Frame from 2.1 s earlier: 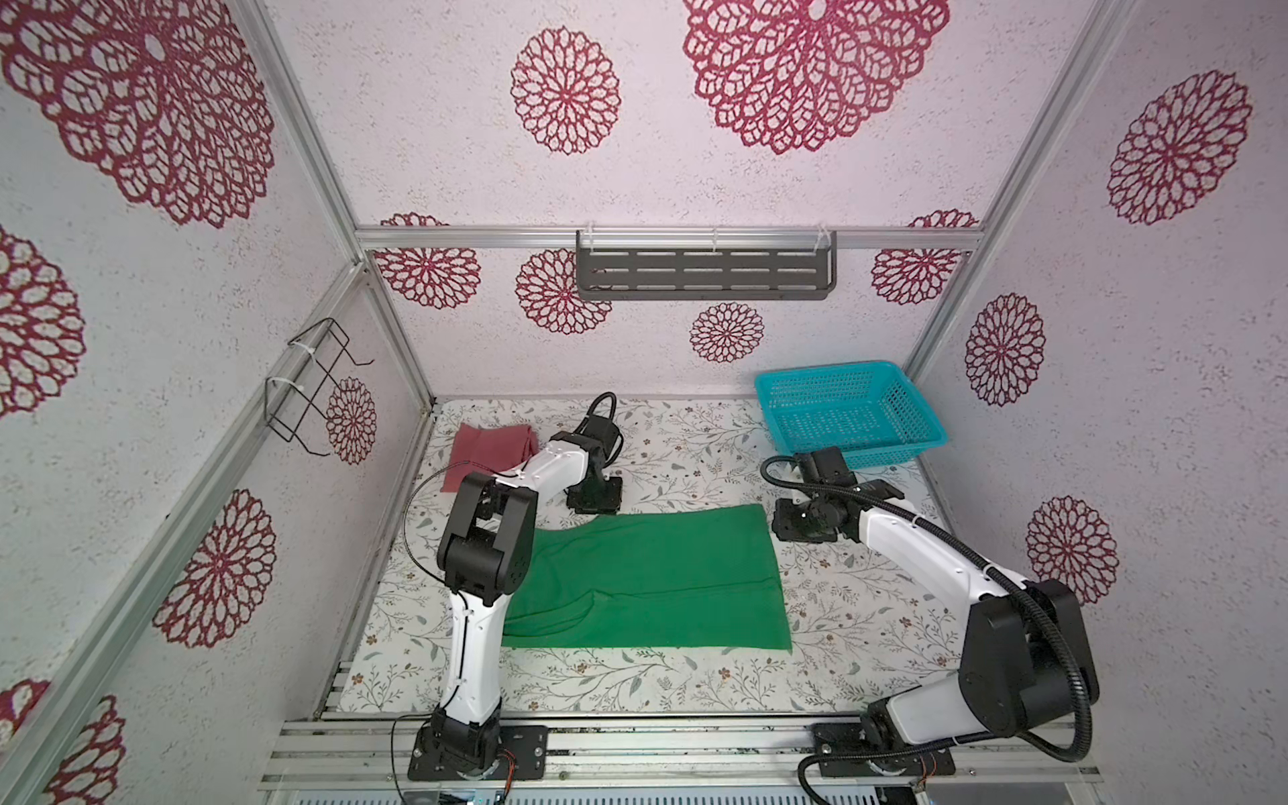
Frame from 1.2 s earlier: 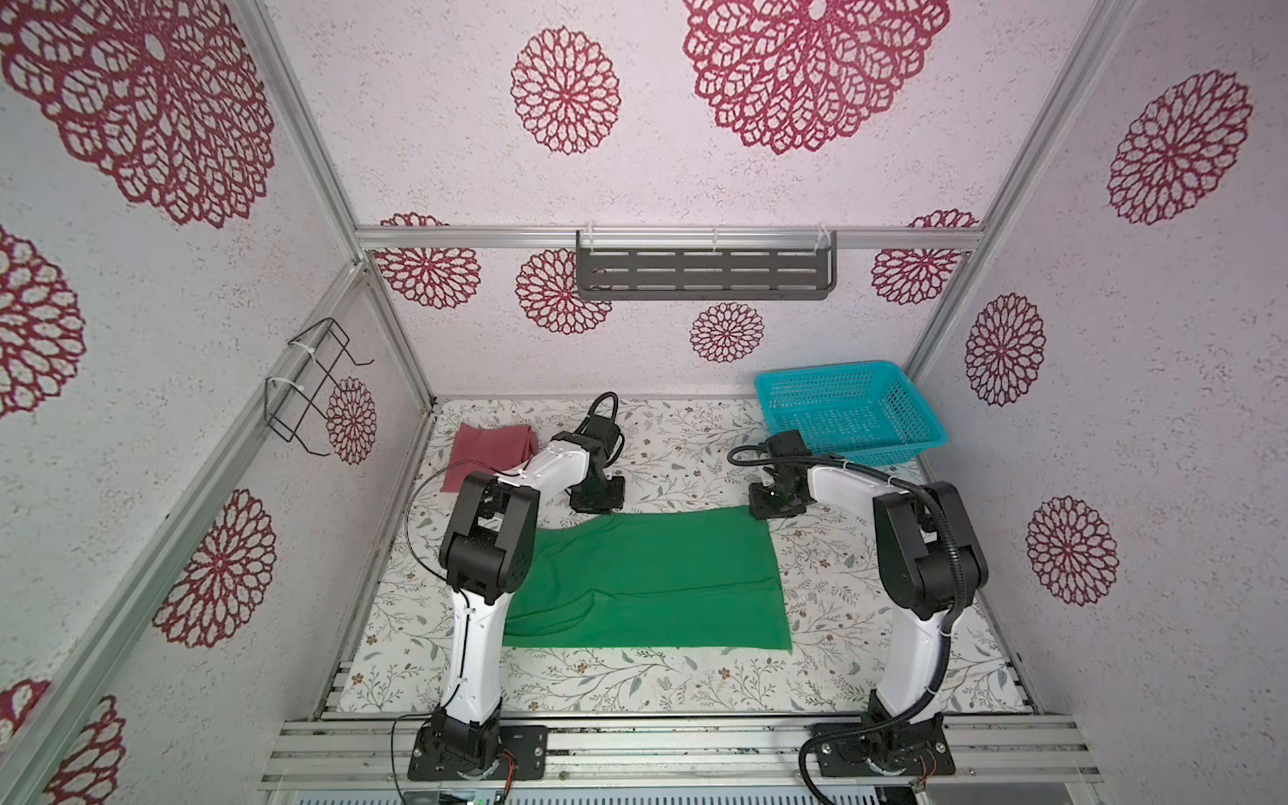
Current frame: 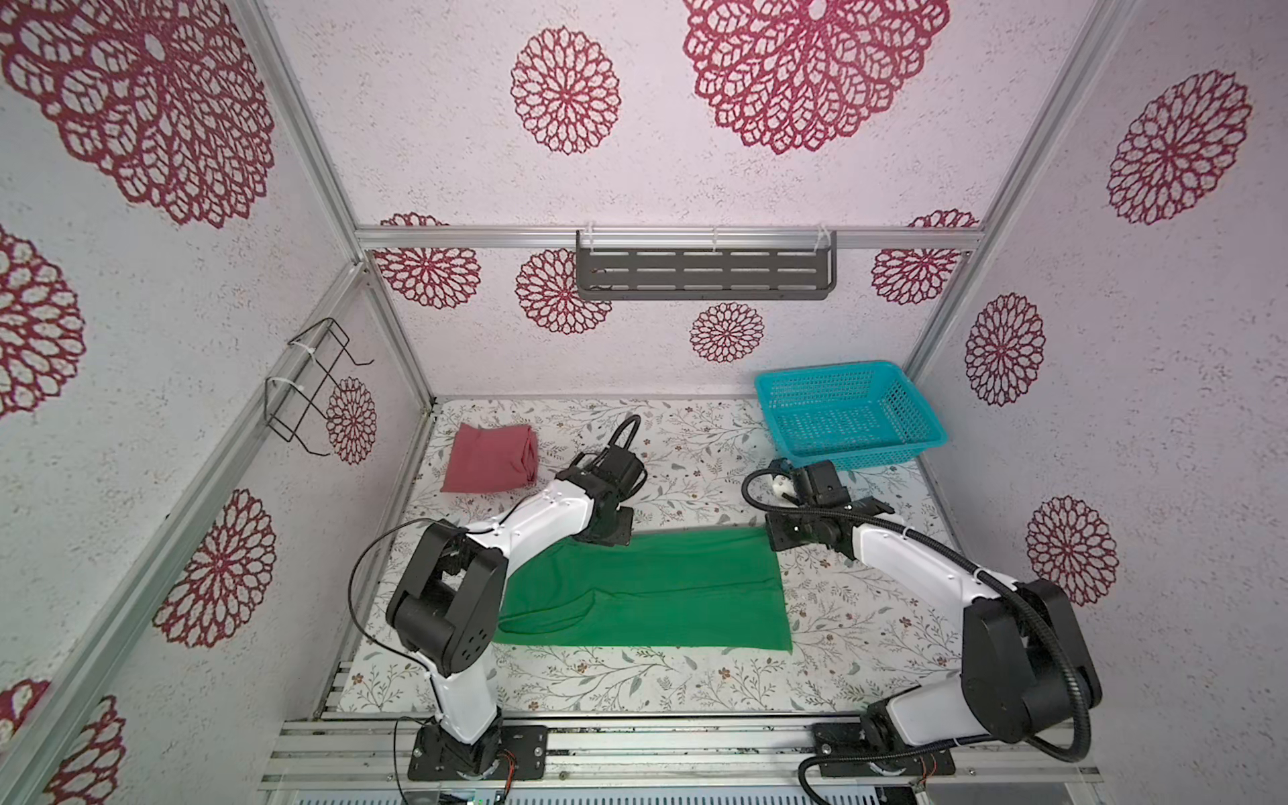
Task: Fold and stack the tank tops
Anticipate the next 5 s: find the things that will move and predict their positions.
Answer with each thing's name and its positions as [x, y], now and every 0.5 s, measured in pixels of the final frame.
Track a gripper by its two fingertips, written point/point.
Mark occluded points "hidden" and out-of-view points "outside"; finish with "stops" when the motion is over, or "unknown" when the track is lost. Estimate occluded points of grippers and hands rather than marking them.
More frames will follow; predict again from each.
robot's left gripper: [606, 534]/[608, 534] [592, 598]/[595, 598] [600, 563]/[602, 563] [582, 615]/[592, 615] [510, 593]/[546, 585] [501, 602]/[522, 592] [510, 577]/[511, 577] [481, 574]/[511, 561] [567, 608]/[593, 594] [582, 624]/[608, 608] [596, 613]/[600, 611]
robot's right gripper: [771, 528]/[772, 528] [778, 596]/[780, 596] [777, 562]/[778, 562] [785, 611]/[796, 611] [767, 573]/[783, 572] [753, 579]/[768, 579] [754, 587]/[768, 588] [766, 574]/[784, 576] [774, 603]/[791, 606] [775, 620]/[792, 623] [778, 618]/[785, 620]

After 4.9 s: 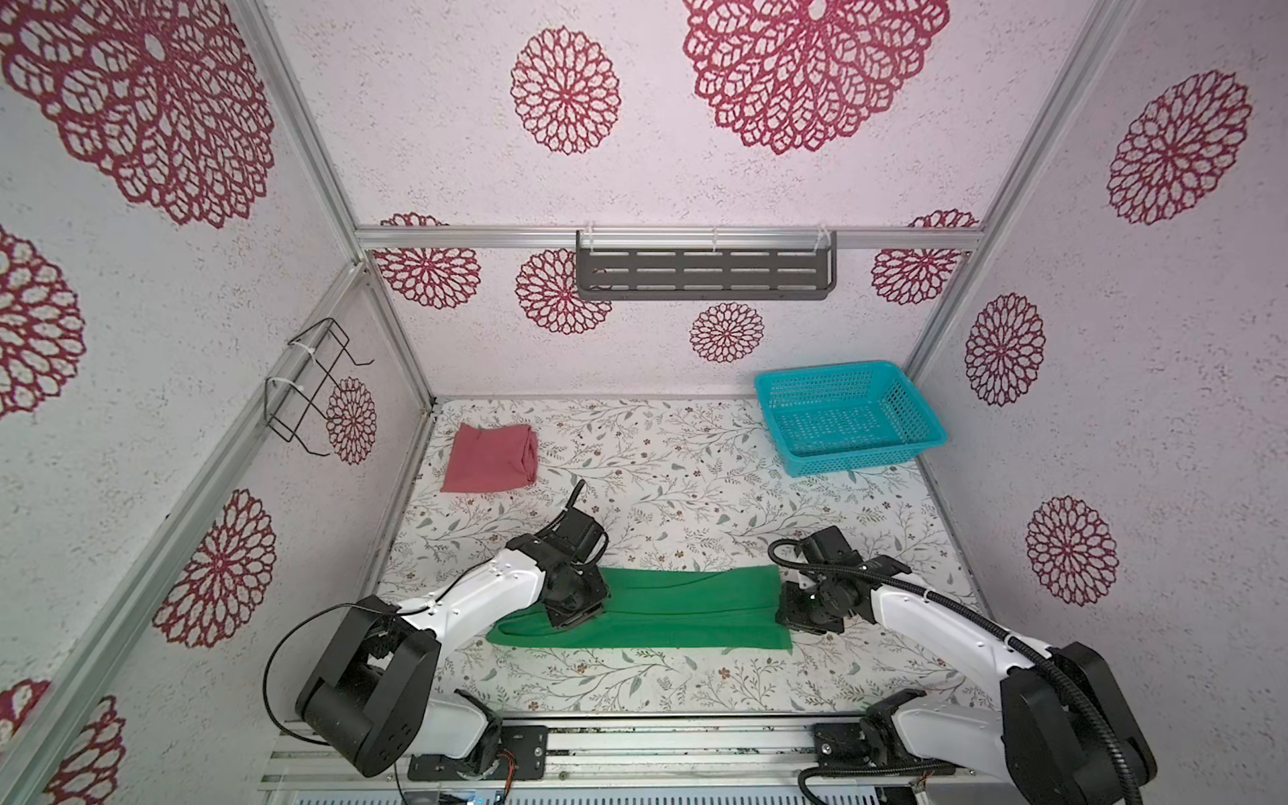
green tank top: [644, 608] [644, 608] [644, 594] [644, 576] [638, 582] [636, 593] stops
robot's left gripper: [595, 616]/[602, 611] [597, 592]/[599, 591] [587, 538]/[588, 538] [581, 512]/[582, 512] [574, 532]/[575, 532] [559, 610]/[576, 606] [510, 581]/[540, 571] [513, 595]/[535, 586] [518, 575]/[523, 573] [516, 577]/[523, 575] [507, 575]/[509, 574]
robot's right gripper: [777, 620]/[786, 622] [779, 598]/[780, 598] [767, 546]/[768, 546] [758, 508]/[759, 508] [767, 527]/[767, 527] [771, 593]/[776, 593] [766, 550]/[780, 550] stops

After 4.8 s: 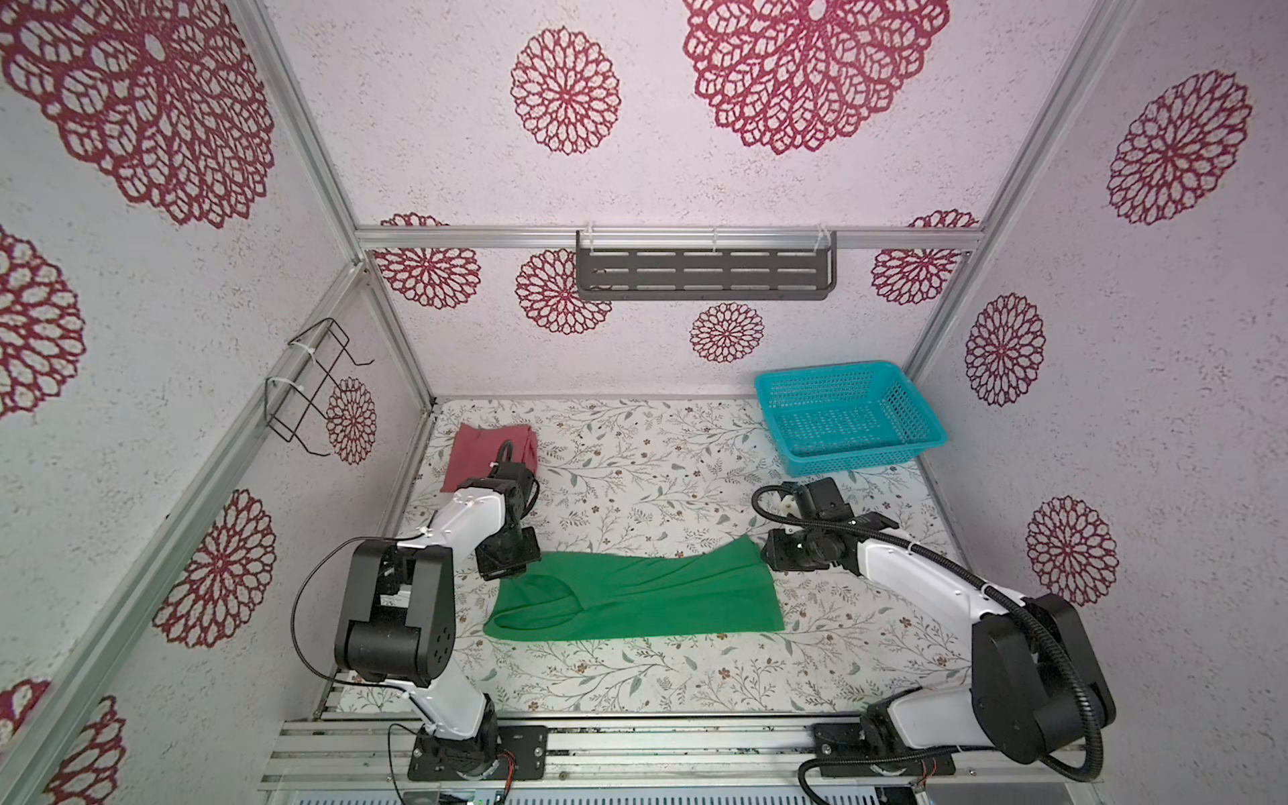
green tank top: [636, 594] [636, 594] [636, 594] [636, 594] [636, 594] [637, 598] [663, 585] [683, 575] [684, 568] [666, 549] [658, 541]
robot's left gripper: [512, 576]/[514, 575] [488, 570]/[519, 562] [512, 550]/[545, 542] [593, 606]/[619, 600] [592, 606]/[619, 602] [593, 606]/[620, 603] [611, 575]/[639, 579] [602, 522]/[637, 529] [605, 534]/[633, 530] [633, 480]/[661, 480] [604, 474]/[640, 476]
robot's right gripper: [762, 556]/[776, 556] [763, 565]/[776, 565] [741, 555]/[749, 555] [763, 600]/[766, 600] [761, 544]/[765, 544] [754, 587]/[757, 587] [758, 613]/[769, 613] [738, 580]/[749, 578] [735, 598]/[746, 597] [665, 602]/[681, 603] [703, 588]/[726, 588]

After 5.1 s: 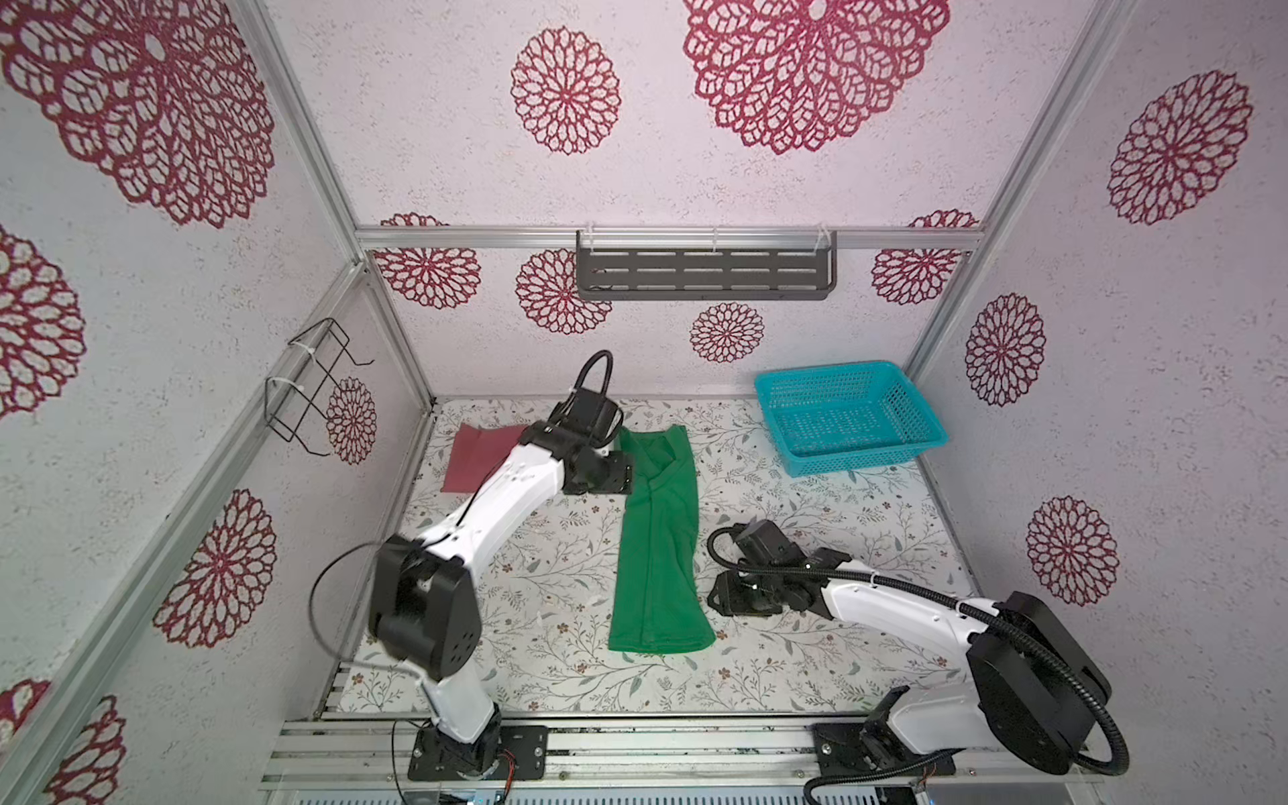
green tank top: [658, 541] [658, 541] [658, 541] [659, 545] [659, 549] [658, 541] [656, 516] stops
robot's left gripper: [593, 483]/[631, 482] [591, 628]/[624, 616] [612, 650]/[634, 638] [621, 647]/[622, 647] [624, 669]/[625, 669] [624, 638]/[624, 638] [621, 558]/[622, 558] [620, 520]/[620, 520] [624, 496]/[629, 495] [597, 471]/[617, 464] [638, 528]/[656, 524]
robot's right gripper: [708, 603]/[729, 603] [697, 619]/[715, 620] [682, 640]/[698, 640] [692, 647]/[696, 647] [699, 664]/[701, 663] [692, 628]/[694, 628] [689, 568]/[691, 568] [685, 527]/[687, 527] [677, 507]/[688, 505] [702, 469]/[723, 465] [689, 525]/[699, 524]

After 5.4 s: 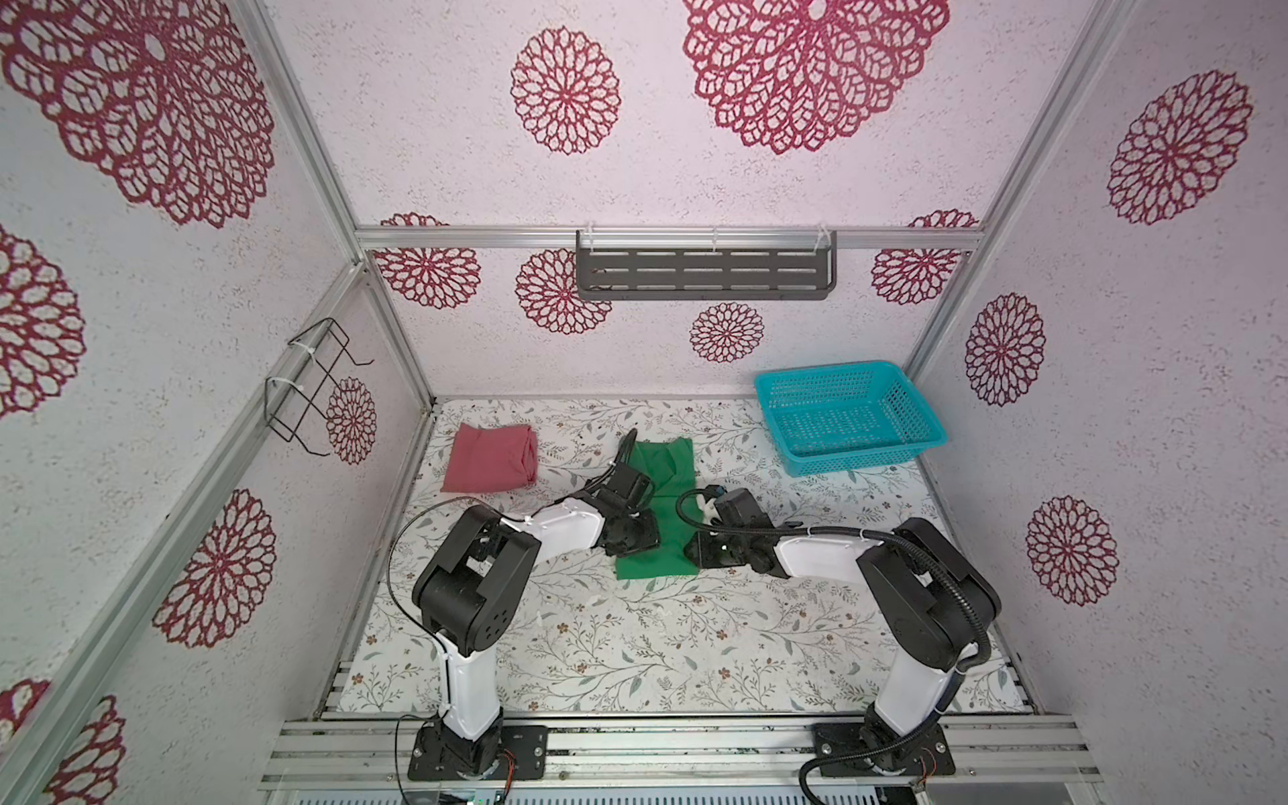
green tank top: [658, 509] [662, 553] stops
robot's left gripper: [642, 548]/[660, 543] [634, 589]/[657, 584] [628, 589]/[653, 581] [631, 622]/[654, 615] [601, 627]/[637, 613] [604, 655]/[632, 625] [621, 648]/[635, 628] [627, 641]/[635, 631] [627, 632]/[628, 631] [619, 627]/[619, 627] [617, 606]/[617, 606]
robot's right gripper: [684, 553]/[695, 553] [702, 579]/[723, 578] [706, 582]/[719, 583] [703, 610]/[712, 611] [711, 615]/[733, 622] [691, 635]/[711, 643] [689, 626]/[705, 634] [691, 626]/[701, 632] [696, 630]/[698, 631] [703, 625]/[704, 625] [700, 617]/[701, 617]

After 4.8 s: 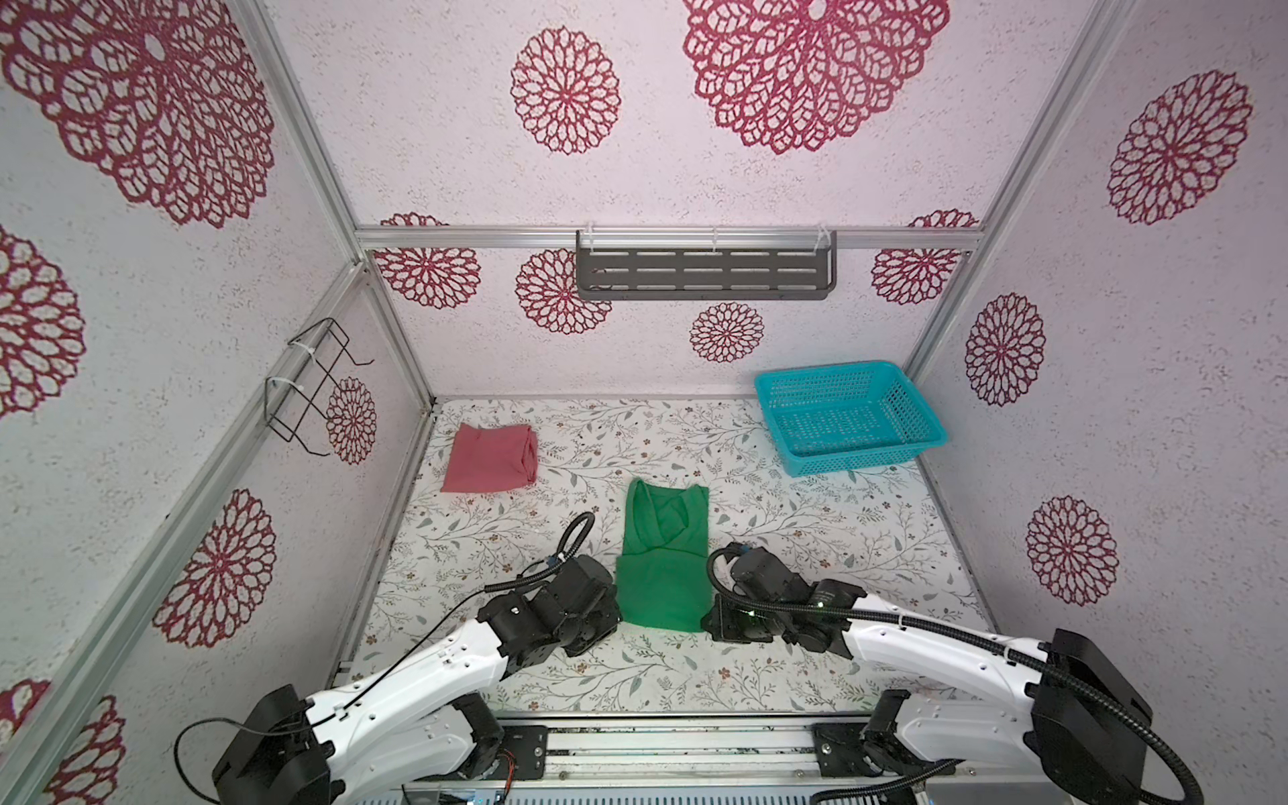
green tank top: [664, 557] [666, 539] [662, 531] [662, 523] [664, 516] [663, 516] [665, 530] stops
robot's left gripper: [617, 616]/[617, 616] [614, 570]/[615, 569] [615, 519]/[615, 518] [629, 478]/[629, 478] [623, 461]/[643, 452] [634, 473]/[650, 467] [631, 517]/[648, 509] [613, 515]/[635, 505] [623, 503]/[643, 494] [616, 486]/[637, 477] [612, 515]/[632, 506]
robot's right gripper: [704, 624]/[705, 625] [700, 583]/[701, 583] [698, 534]/[699, 534] [701, 511]/[702, 511] [707, 490]/[721, 492] [693, 495]/[703, 496] [694, 525]/[703, 528] [702, 525]/[712, 526] [703, 556]/[710, 558] [685, 488]/[693, 489] [684, 497]/[694, 498]

